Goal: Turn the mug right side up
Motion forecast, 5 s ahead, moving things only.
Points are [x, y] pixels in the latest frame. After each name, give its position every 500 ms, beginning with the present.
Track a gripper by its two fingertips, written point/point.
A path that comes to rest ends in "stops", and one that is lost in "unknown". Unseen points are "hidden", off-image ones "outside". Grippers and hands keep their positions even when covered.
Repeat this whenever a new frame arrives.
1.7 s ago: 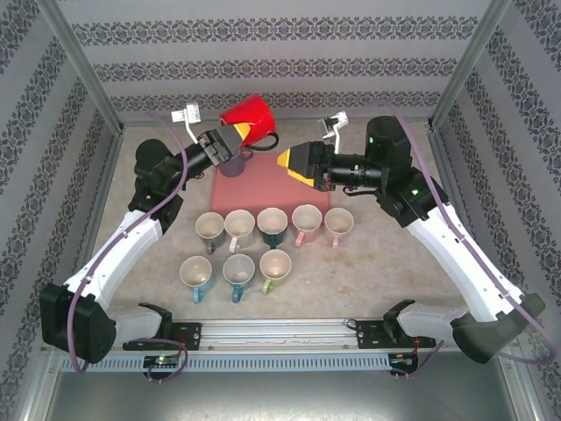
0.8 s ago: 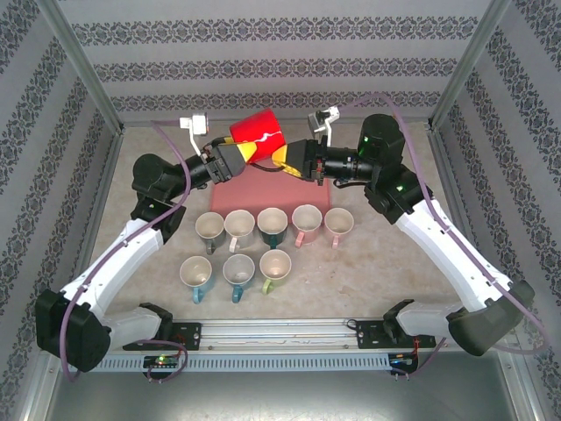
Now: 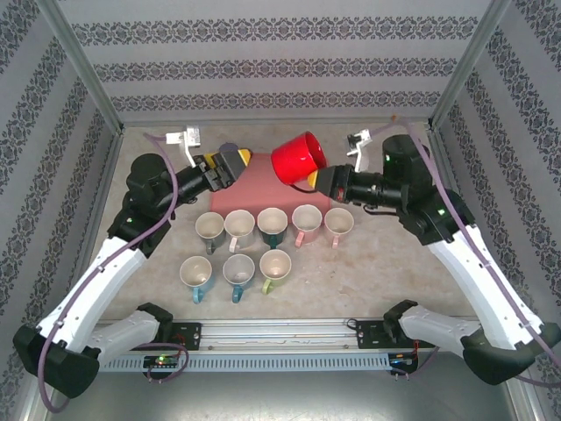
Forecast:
red mug with black handle: [298, 160] [313, 223] [318, 254] [314, 266] [308, 268] [305, 267] stops
robot's left gripper: [231, 154]/[248, 153] [199, 173]/[224, 162] [200, 175]/[225, 164] [201, 176]/[226, 165] [199, 180]/[224, 167] [191, 184]/[220, 171] [191, 168]/[219, 147] [208, 169]/[221, 140] [220, 170]/[222, 142] [226, 168]/[225, 141] [225, 173]/[224, 150]
robot's right gripper: [309, 180]/[309, 181] [328, 246]/[330, 245] [330, 277]/[331, 276] [322, 284]/[323, 283] [313, 285]/[314, 284] [307, 286]/[320, 279] [309, 279]/[331, 268] [310, 267]/[333, 258] [322, 268]/[345, 264] [321, 270]/[344, 267] [320, 273]/[343, 270]

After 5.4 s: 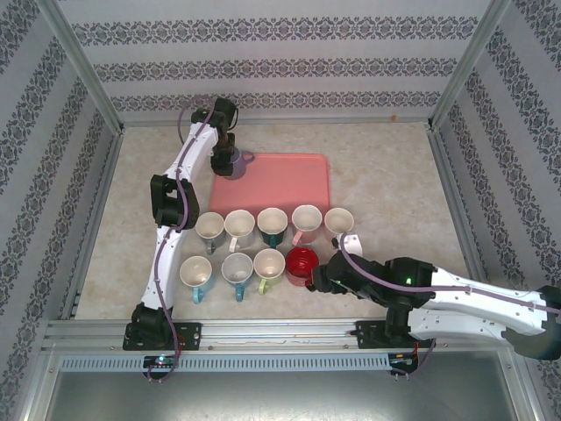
purple mug: [233, 163] [239, 144] [245, 122] [253, 116] [263, 132] [274, 148] [290, 172] [307, 196] [342, 234] [346, 258] [342, 264]
robot's left gripper: [225, 171]/[226, 152] [217, 143]/[224, 119] [234, 135]/[236, 113] [247, 118]/[241, 109] [266, 136]/[258, 131] [269, 137]/[262, 133] [271, 143]/[263, 139] [235, 156]/[247, 145] [207, 190]/[229, 178] [204, 194]/[226, 182] [198, 200]/[222, 187]
robot's right gripper: [318, 272]/[341, 268] [322, 236]/[346, 230] [311, 199]/[334, 193] [308, 160]/[325, 163] [281, 156]/[290, 164] [280, 159]/[281, 162] [287, 168]/[288, 169] [321, 220]/[323, 219] [358, 253]/[361, 252] [357, 276]/[360, 274] [350, 282]/[353, 281]

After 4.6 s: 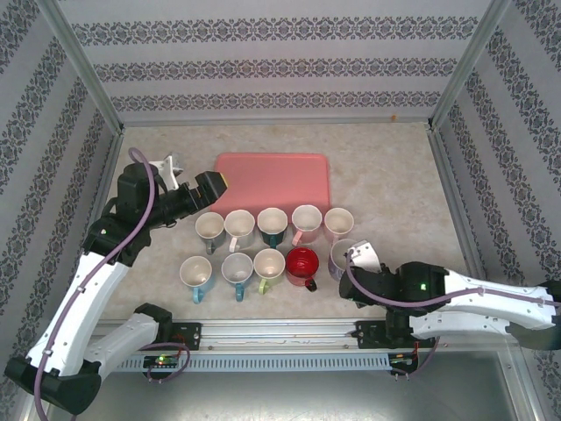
purple mug: [346, 261] [341, 265] [338, 268] stops
robot's left gripper: [204, 194]/[226, 182] [197, 201]/[222, 189] [192, 203]/[218, 192] [190, 205]/[217, 194] [185, 208]/[214, 200] [177, 199]/[210, 193] [157, 176]/[192, 175] [144, 215]/[175, 210] [156, 208]/[186, 205] [160, 203]/[190, 201] [159, 200]/[189, 198]
robot's right gripper: [356, 278]/[359, 277] [347, 282]/[350, 281] [343, 286]/[346, 286] [335, 287]/[346, 284] [325, 281]/[351, 274] [319, 232]/[354, 226] [342, 146]/[380, 147] [379, 201]/[411, 207] [379, 205]/[410, 211] [376, 193]/[406, 198] [362, 189]/[391, 189]

